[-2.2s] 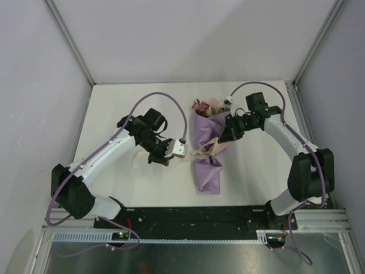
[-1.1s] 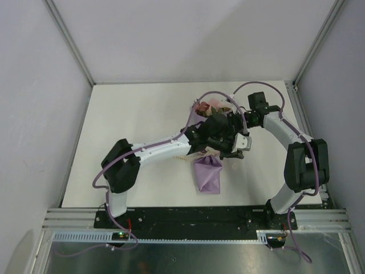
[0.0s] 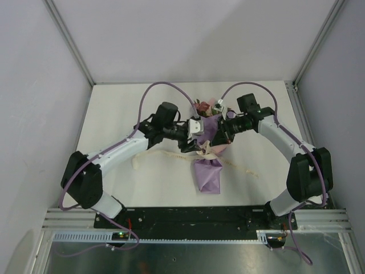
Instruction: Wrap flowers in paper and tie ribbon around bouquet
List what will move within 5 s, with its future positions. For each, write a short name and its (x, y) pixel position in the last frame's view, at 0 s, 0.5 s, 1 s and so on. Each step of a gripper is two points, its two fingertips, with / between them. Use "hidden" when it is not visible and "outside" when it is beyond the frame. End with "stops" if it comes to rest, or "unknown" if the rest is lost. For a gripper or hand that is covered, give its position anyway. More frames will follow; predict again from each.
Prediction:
robot's left gripper: (201, 136)/(202, 149) (207, 148)/(206, 153) (205, 152)/(205, 152) (205, 152)/(205, 152) (200, 154)/(200, 154) (186, 171)/(186, 171) (186, 170)/(183, 176) (171, 148)/(172, 162) (167, 136)/(173, 143) (167, 138)/(173, 142) (168, 136)/(174, 139)
robot's right gripper: (210, 145)/(210, 145) (208, 149)/(208, 149) (233, 153)/(236, 150) (249, 179)/(254, 174) (257, 172)/(257, 172) (266, 173)/(266, 173) (266, 172)/(266, 171) (249, 141)/(252, 138) (200, 149)/(201, 147) (198, 155)/(198, 153) (199, 159)/(200, 156)

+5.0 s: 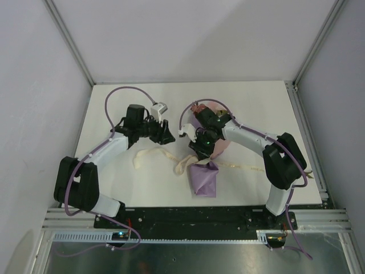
robot's left gripper: (168, 136)/(175, 139) (175, 136)/(178, 138) (185, 140)/(186, 141) (200, 148)/(200, 148) (205, 155)/(205, 155) (207, 160)/(207, 160) (206, 160)/(207, 161) (206, 161)/(208, 163) (208, 161)/(208, 161) (205, 157)/(205, 157) (204, 154)/(204, 154)
robot's right gripper: (200, 159)/(200, 156) (202, 155)/(202, 155) (203, 152)/(203, 152) (204, 153)/(204, 153) (206, 154)/(206, 154) (207, 155)/(207, 155) (207, 155)/(207, 155) (207, 155)/(207, 155) (207, 158)/(207, 158) (210, 159)/(210, 159) (209, 169)/(210, 158)

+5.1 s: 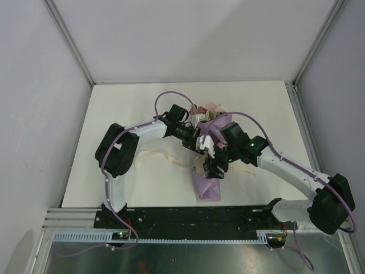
purple paper-wrapped flower bouquet: (210, 147) (210, 147) (210, 147) (210, 148) (210, 148) (211, 142) (211, 134) stops
cream ribbon: (195, 163) (195, 163) (194, 162) (195, 161) (194, 160) (194, 155) (194, 149) stops
robot's left gripper: (204, 153)/(204, 153) (204, 153)/(204, 153) (200, 151)/(200, 151) (192, 154)/(192, 154) (183, 152)/(183, 152) (182, 152)/(182, 152) (181, 149)/(181, 149) (182, 146)/(182, 146) (183, 144)/(186, 145) (180, 139)/(185, 141) (182, 136)/(188, 138)
robot's right gripper: (206, 177)/(207, 166) (200, 179)/(202, 171) (214, 172)/(214, 172) (228, 171)/(228, 171) (234, 172)/(234, 172) (229, 149)/(229, 149) (234, 143)/(234, 143) (237, 146)/(237, 146) (235, 138)/(239, 141) (245, 146)/(250, 146) (230, 157)/(235, 154)

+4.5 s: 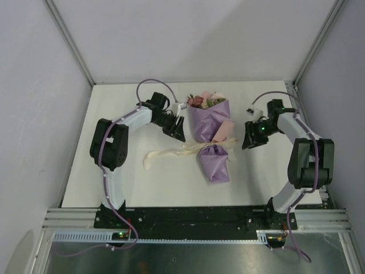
robot's left gripper: (180, 139)/(185, 141) (182, 136)/(188, 138) (182, 136)/(187, 138) (181, 137)/(186, 138) (181, 139)/(186, 140) (199, 148)/(203, 152) (207, 156)/(211, 158) (205, 152)/(210, 154) (205, 151)/(210, 153) (196, 139)/(203, 144) (184, 138)/(190, 146)
robot's right gripper: (243, 148)/(248, 147) (229, 158)/(235, 154) (229, 158)/(232, 156) (237, 160)/(237, 160) (235, 163)/(235, 163) (225, 167)/(225, 167) (227, 167)/(227, 167) (235, 168)/(235, 168) (243, 169)/(243, 169) (243, 170)/(248, 167) (234, 157)/(240, 150)

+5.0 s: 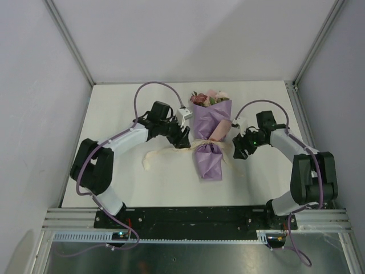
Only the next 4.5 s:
purple paper-wrapped flower bouquet: (211, 132) (211, 132) (211, 132) (211, 132) (211, 132) (211, 132) (210, 131) (204, 129) (199, 126) (196, 127)
cream ribbon: (197, 148) (197, 148) (197, 148) (197, 147) (197, 147) (198, 146) (198, 145) (194, 143) (189, 142) (185, 144)
robot's left gripper: (184, 138)/(190, 146) (184, 137)/(188, 147) (188, 140)/(191, 150) (195, 139)/(196, 149) (196, 138)/(198, 144) (190, 141)/(190, 141) (188, 138)/(188, 138) (178, 136)/(178, 136) (174, 138)/(175, 140) (153, 122)/(167, 128)
robot's right gripper: (234, 157)/(239, 150) (227, 150)/(230, 141) (228, 149)/(228, 149) (228, 150)/(228, 150) (229, 150)/(229, 150) (234, 149)/(234, 149) (240, 150)/(240, 150) (233, 147)/(233, 147) (227, 144)/(228, 143) (234, 136)/(243, 129)

